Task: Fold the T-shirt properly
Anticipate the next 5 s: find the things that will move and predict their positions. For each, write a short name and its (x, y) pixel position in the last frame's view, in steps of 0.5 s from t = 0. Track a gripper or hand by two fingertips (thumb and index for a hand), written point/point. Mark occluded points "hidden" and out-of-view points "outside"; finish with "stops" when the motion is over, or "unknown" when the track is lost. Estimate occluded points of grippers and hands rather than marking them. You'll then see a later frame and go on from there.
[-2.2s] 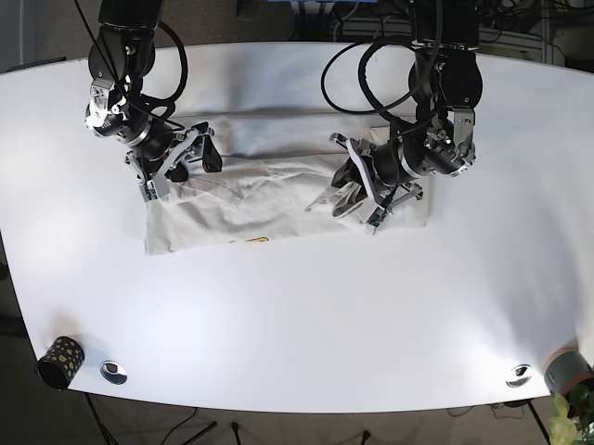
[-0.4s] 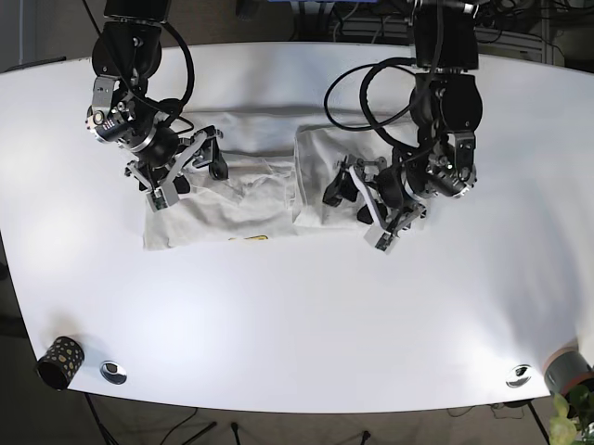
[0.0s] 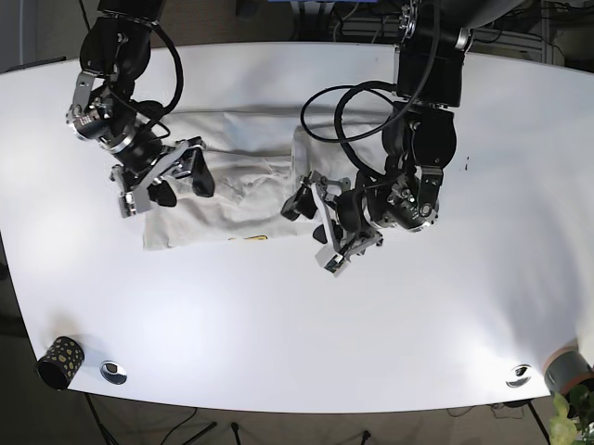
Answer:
white T-shirt with yellow print: (278, 175) (278, 175) (278, 175) (280, 174) (280, 173) (274, 171) (289, 172) (320, 173) (327, 175) stops
robot's left gripper: (317, 237)/(290, 216) (374, 228)/(342, 207) (417, 197)/(389, 188) (424, 186)/(398, 180) (423, 180)/(398, 176) (421, 178)/(400, 174) (413, 173)/(406, 172) (414, 173)/(406, 172) (407, 172)/(399, 170) stops
robot's right gripper: (205, 194)/(172, 202) (147, 205)/(119, 205) (128, 196)/(110, 186) (174, 185)/(154, 178) (191, 180)/(182, 178) (164, 190)/(161, 190) (220, 186)/(216, 188) (285, 173)/(281, 176) (306, 183)/(302, 186) (348, 173)/(321, 197) (372, 147)/(338, 190)

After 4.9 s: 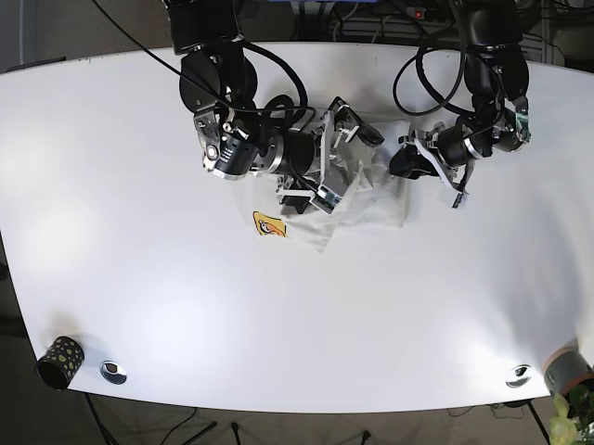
white T-shirt with yellow print: (330, 176) (330, 176) (332, 175) (336, 174) (342, 176) (342, 176) (342, 176) (342, 176) (342, 176) (353, 168) (361, 162)
pink T-shirt: hidden hidden hidden hidden hidden hidden hidden hidden (5, 394) (10, 391) (17, 389)
robot's left gripper: (407, 176)/(399, 174) (408, 181)/(400, 178) (423, 189)/(416, 186) (437, 198)/(429, 195) (496, 206)/(488, 203) (484, 203)/(476, 200) (477, 198)/(469, 194) (492, 198)/(484, 194) (488, 188)/(480, 183) (488, 187)/(480, 183) (487, 182)/(479, 178)
robot's right gripper: (374, 144)/(339, 186) (342, 129)/(307, 172) (294, 160)/(253, 189) (359, 180)/(324, 208) (404, 185)/(371, 223) (361, 138)/(325, 174) (376, 124)/(349, 166) (380, 113)/(365, 156) (373, 125)/(372, 130) (395, 138)/(394, 142) (427, 157)/(426, 160)

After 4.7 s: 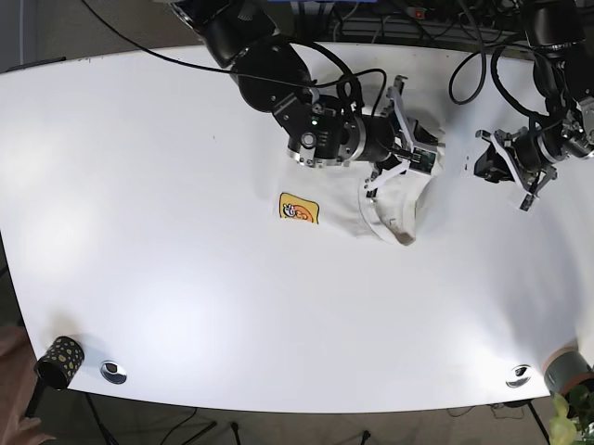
white T-shirt with yellow print: (360, 163) (362, 161) (363, 160) (366, 160) (373, 163) (386, 170) (389, 170) (403, 168) (448, 161) (457, 159) (459, 159)
pink T-shirt: (13, 389) (20, 389) (26, 395) (21, 390) (14, 379) (16, 375) (14, 372) (12, 372) (10, 356) (6, 355) hidden
robot's left gripper: (487, 182)/(479, 178) (488, 184)/(480, 180) (473, 223)/(464, 218) (365, 201)/(358, 193) (382, 182)/(376, 174) (428, 213)/(420, 206) (445, 202)/(436, 195) (445, 186)/(438, 180) (492, 234)/(484, 228) (465, 217)/(436, 196) (452, 183)/(421, 169)
robot's right gripper: (425, 148)/(423, 152) (426, 140)/(416, 166) (396, 197)/(366, 234) (317, 210)/(301, 224) (310, 197)/(305, 201) (286, 208)/(281, 212) (283, 224)/(279, 228) (321, 181)/(317, 186) (396, 112)/(394, 117) (368, 147)/(365, 153) (322, 183)/(317, 187)

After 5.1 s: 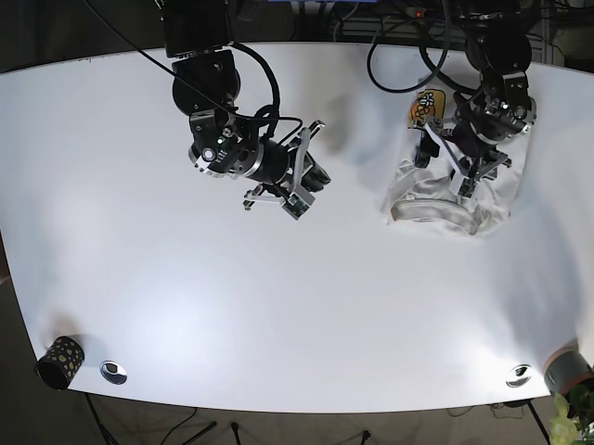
white T-shirt with yellow print: (459, 159) (497, 176) (548, 168) (588, 161) stops
pink T-shirt: hidden hidden hidden hidden hidden hidden hidden hidden (20, 299) (165, 330) (332, 306)
robot's left gripper: (456, 179)/(425, 167) (502, 180)/(474, 171) (587, 174)/(562, 166) outside (575, 261)/(545, 244) (466, 225)/(438, 214) (439, 123)/(410, 117) (438, 37)/(411, 32) outside outside outside
robot's right gripper: (320, 184)/(315, 188) (317, 190)/(312, 194) (317, 193)/(312, 198) (302, 195)/(297, 199) (255, 201)/(250, 205) (179, 186)/(173, 187) (163, 128)/(157, 129) (172, 53)/(166, 55) outside outside outside

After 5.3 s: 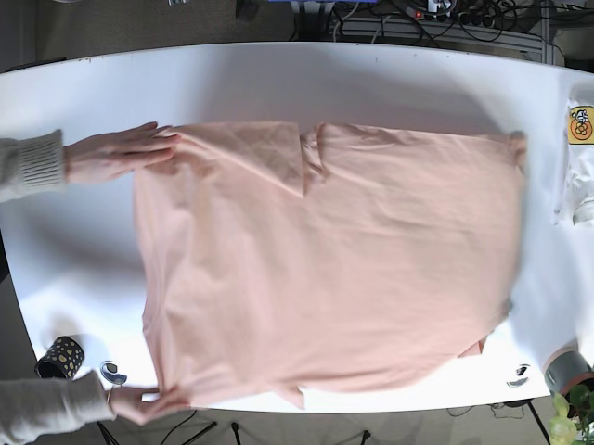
pink T-shirt: (314, 257) (305, 250) (297, 243) (291, 238) (291, 238) (288, 232) stops
hand on the left: (165, 159)/(176, 151) (194, 167)/(217, 156) (223, 174)/(258, 161) (190, 125)/(206, 85) (160, 188)/(186, 156) (98, 235)/(127, 206) outside outside outside outside outside
hand on the right: (162, 389)/(184, 397) (187, 371)/(213, 378) (213, 352)/(241, 360) (208, 357)/(238, 372) (171, 353)/(201, 364) (27, 426)/(39, 418) outside outside outside outside outside
robot's left gripper: outside outside outside (455, 5)/(431, 0) (476, 47)/(451, 46) (520, 82)/(499, 85) (542, 103)/(513, 105) (530, 119)/(495, 120) (516, 116)/(482, 115) (517, 118)/(482, 118) (523, 127)/(488, 127)
robot's right gripper: outside outside outside outside (182, 9)/(177, 10) (191, 45)/(186, 46) (205, 65)/(187, 66) (171, 95)/(153, 93) (160, 88)/(145, 82) (196, 81)/(182, 76) (203, 76)/(199, 75)

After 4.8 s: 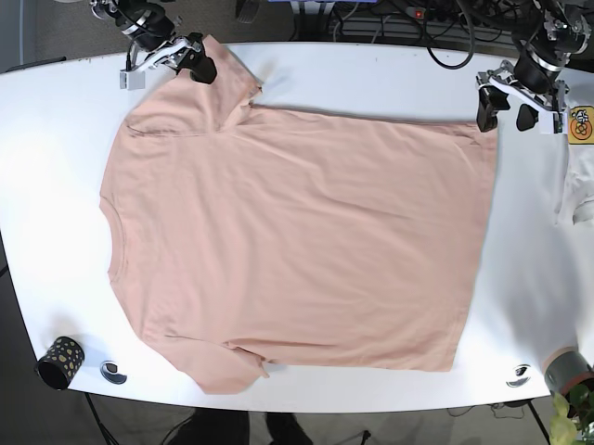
white T-shirt with yellow print: (588, 161) (588, 161) (588, 161) (588, 159) (581, 200) hidden hidden hidden hidden hidden hidden
pink T-shirt: (288, 232) (288, 232) (288, 232) (288, 232) (297, 227) (314, 209) (323, 200) (325, 211) (324, 232) (322, 240) (321, 242)
hand on the right: outside outside (533, 329)/(552, 324) (564, 226)/(581, 228) (580, 227)/(592, 225) outside outside outside outside outside outside
robot's left gripper: (521, 121)/(486, 120) (516, 112)/(484, 115) (503, 119)/(474, 122) (490, 136)/(473, 139) (478, 136)/(477, 136) (504, 101)/(503, 101) (522, 105)/(521, 105) (502, 179)/(501, 179) (515, 210)/(514, 210) (506, 237)/(505, 237) (495, 232)/(483, 230)
robot's right gripper: (207, 79)/(193, 74) (202, 74)/(201, 74) (199, 74)/(198, 74) (199, 75)/(198, 75) (198, 84)/(198, 84) (199, 75)/(198, 74) (204, 60)/(203, 60) (201, 117)/(201, 117) (189, 172)/(189, 172) (182, 209)/(182, 208) (174, 216)/(163, 213)

